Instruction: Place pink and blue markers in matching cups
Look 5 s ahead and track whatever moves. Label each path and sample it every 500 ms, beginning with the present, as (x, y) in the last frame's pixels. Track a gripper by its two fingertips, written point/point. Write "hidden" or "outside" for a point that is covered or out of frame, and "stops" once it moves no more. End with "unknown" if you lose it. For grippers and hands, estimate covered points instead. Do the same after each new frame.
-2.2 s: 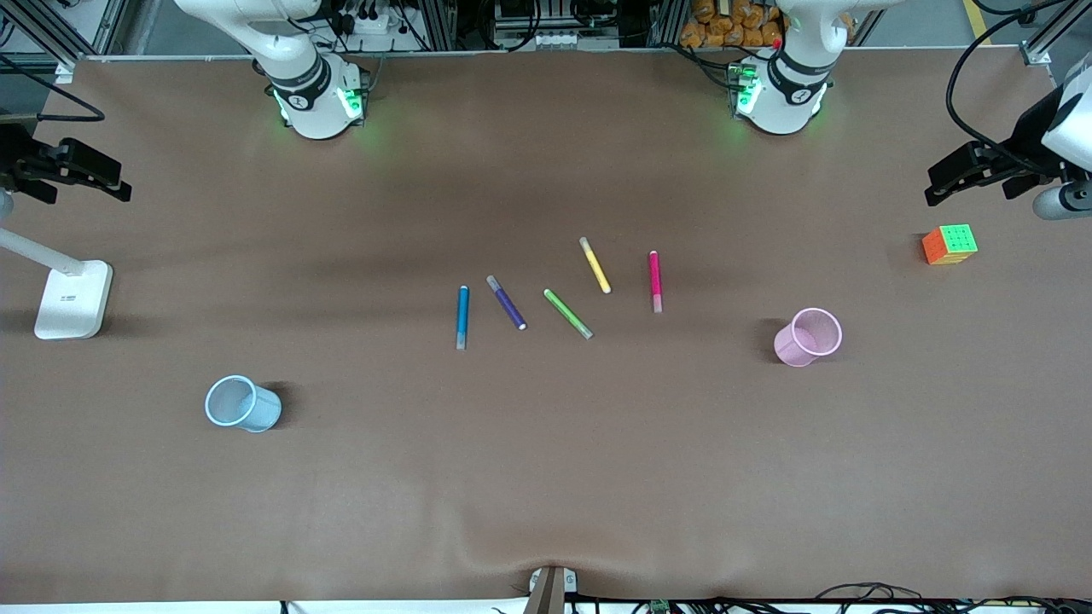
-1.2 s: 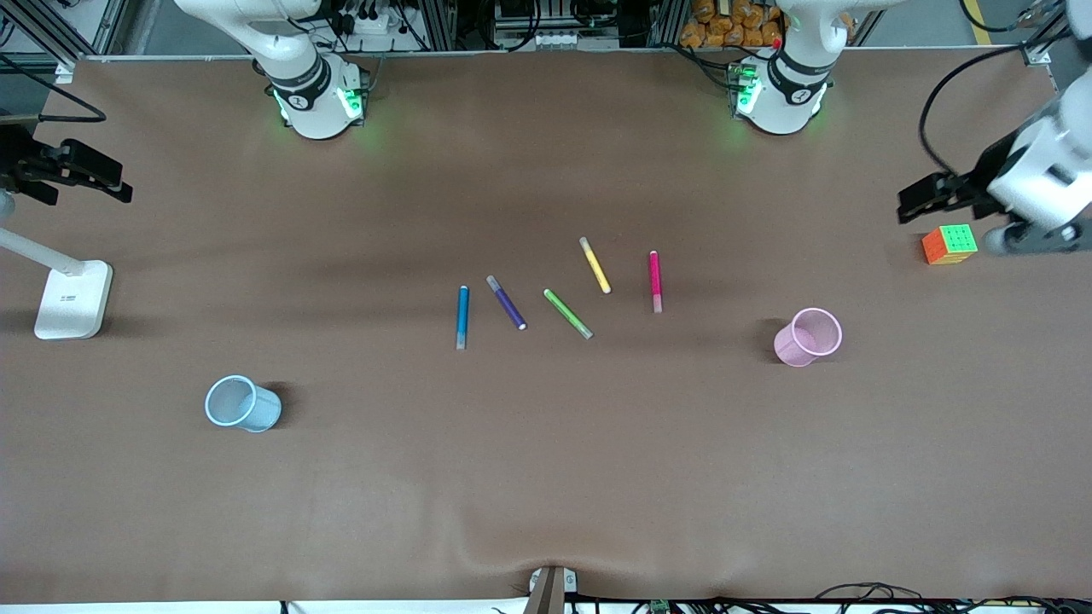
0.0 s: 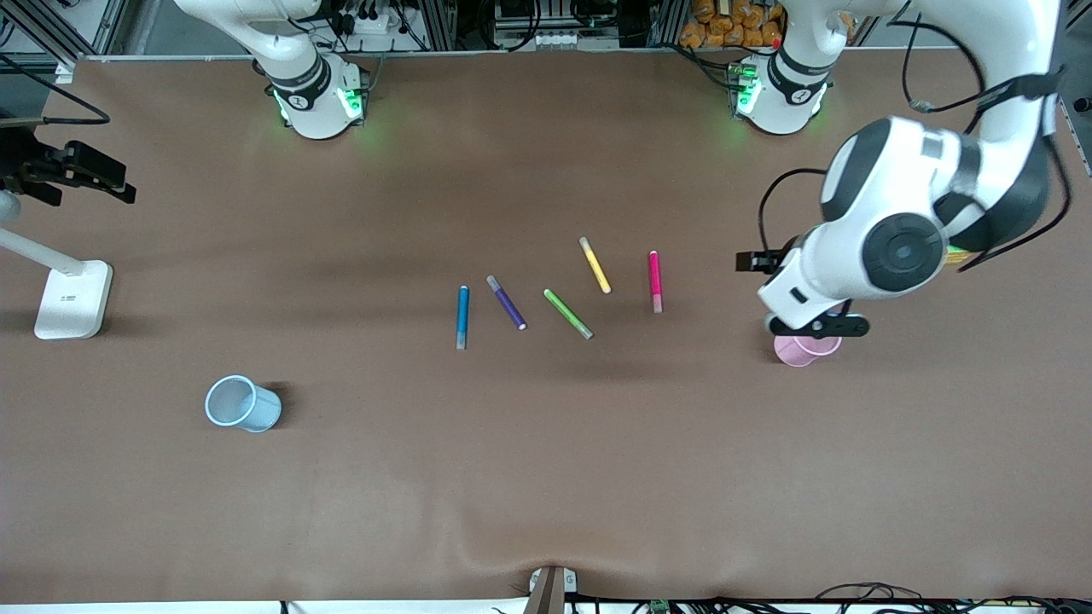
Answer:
pink marker: (655, 281) (655, 281) (655, 281) (655, 281) (655, 281) (657, 283) (660, 288) (685, 298) (734, 310) (800, 326) (861, 324)
robot's left gripper: (752, 266)/(810, 266) (711, 291)/(762, 287) (670, 301)/(716, 297) (647, 300)/(688, 295) (645, 295)/(676, 292) (651, 292)/(665, 292) (656, 296)/(664, 297) (674, 312)/(682, 311) (744, 332)/(754, 329) (806, 343)/(816, 340) (871, 340)/(881, 336)
robot's right gripper: (64, 200)/(132, 197) (65, 200)/(133, 197) (67, 200)/(135, 198) (69, 201)/(136, 199) (81, 206)/(148, 202) (165, 247)/(228, 241) (243, 279)/(303, 276) (325, 304)/(381, 306) (359, 323)/(411, 325) (395, 335)/(443, 340) (403, 337)/(450, 334)

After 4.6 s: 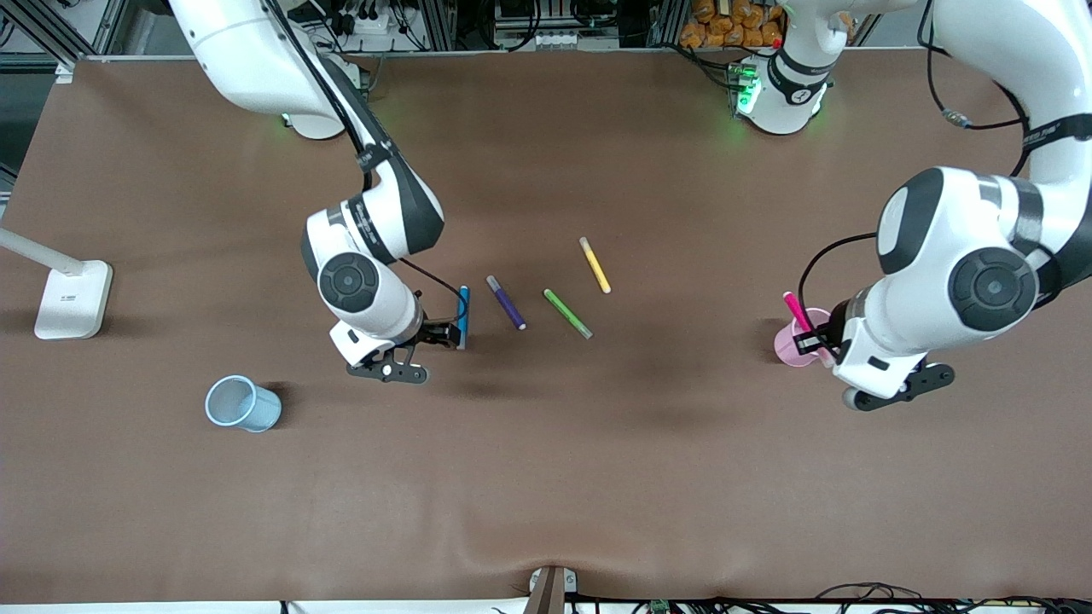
pink marker: (809, 329) (872, 322) (894, 322) (894, 328) (870, 335) (848, 337) (841, 336) hidden hidden hidden (819, 341)
robot's left gripper: (812, 343)/(822, 340) (881, 337)/(891, 332) (910, 333)/(920, 327) (909, 340)/(916, 332) (882, 348)/(888, 340) (872, 348)/(876, 339) (859, 344)/(863, 336) (846, 341)/(850, 333) (843, 344)/(849, 331) (830, 367)/(857, 324) (849, 374)/(888, 333)
robot's right gripper: (399, 337)/(446, 342) (405, 335)/(452, 331) (421, 333)/(466, 328) (429, 339)/(473, 335) (432, 339)/(476, 336) (432, 338)/(476, 336) (433, 337)/(476, 335) (434, 336)/(477, 334) (437, 335)/(475, 333) (454, 336)/(461, 335) (450, 342)/(458, 342)

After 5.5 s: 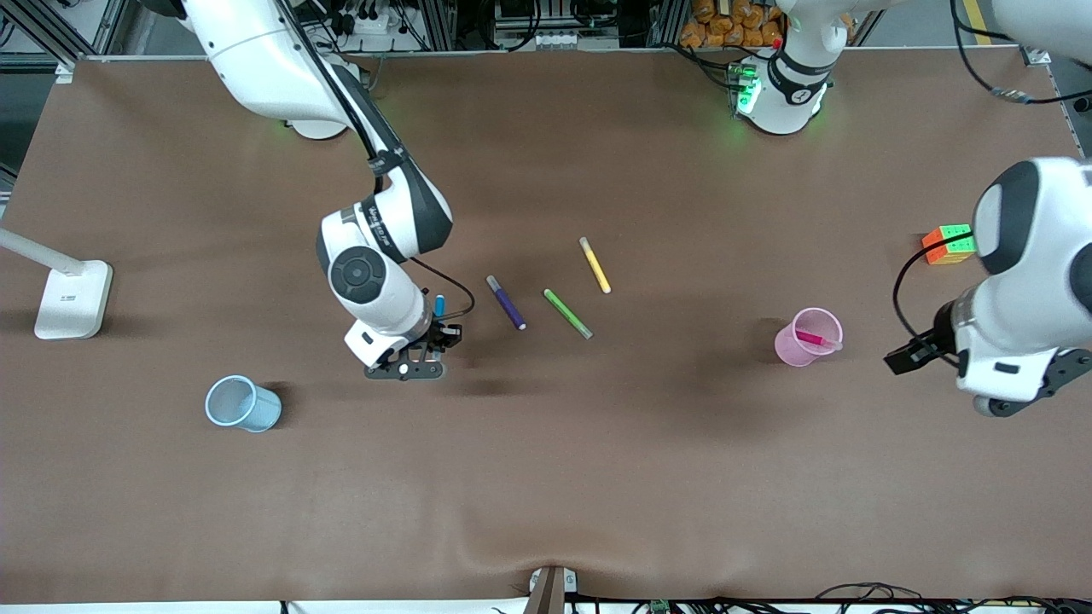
blue marker: (439, 327) (417, 334) (395, 341) (366, 350) (333, 358) (302, 366) (258, 379) (217, 397) (219, 401) (225, 403) (232, 404)
robot's left gripper: (899, 360)/(952, 328) (941, 320)/(1004, 301) (954, 284)/(1019, 267) (957, 261)/(1026, 247) (947, 222)/(1018, 210) (945, 216)/(1016, 206) (946, 211)/(1017, 203) (946, 209)/(1018, 201) (947, 209)/(1019, 200) stops
robot's right gripper: (432, 348)/(440, 348) (408, 358)/(417, 357) (389, 364)/(397, 363) (361, 373)/(370, 370) (337, 382)/(346, 379) (308, 384)/(316, 380) (256, 403)/(264, 396) (204, 421)/(211, 412) (200, 424)/(207, 414) (220, 416)/(225, 406) (235, 411)/(239, 402)

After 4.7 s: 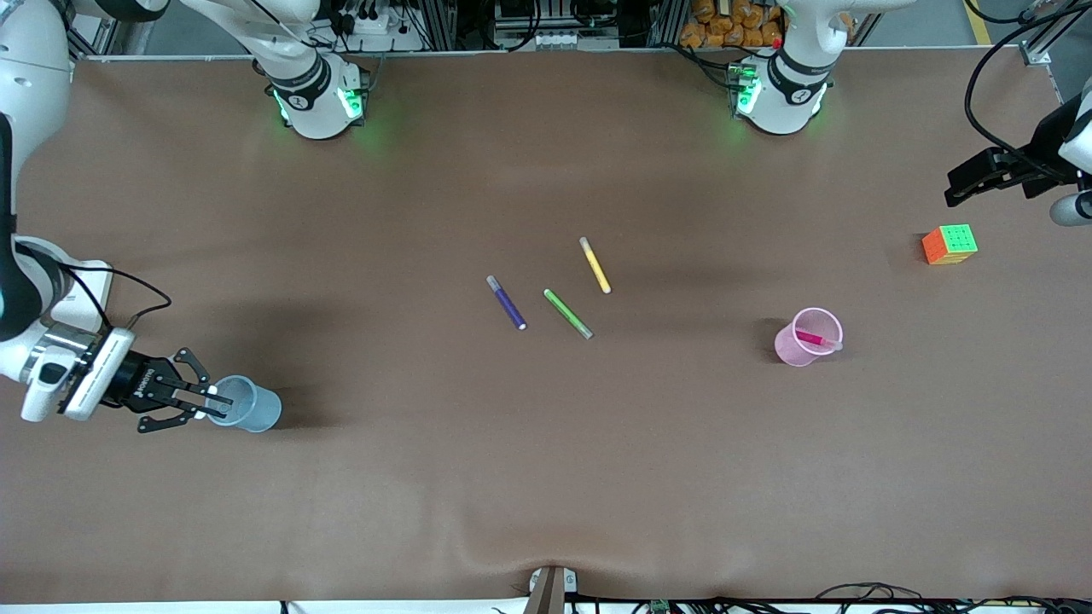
robot's left gripper: (953, 206)/(1025, 196) (953, 203)/(1026, 194) (953, 202)/(1026, 192) (953, 202)/(1025, 192) (951, 201)/(1023, 192) (950, 201)/(1022, 191) (949, 200)/(1022, 190) (948, 198)/(1020, 189) (948, 196)/(1020, 187) (956, 194)/(1030, 185) (924, 187)/(995, 183)
robot's right gripper: (228, 415)/(233, 405) (235, 408)/(239, 399) (234, 411)/(238, 402) (232, 415)/(237, 406) (225, 425)/(240, 397) (207, 425)/(239, 384) (167, 404)/(209, 368) (95, 359)/(153, 332) (60, 304)/(125, 284) (51, 242)/(119, 234) (40, 208)/(108, 205)

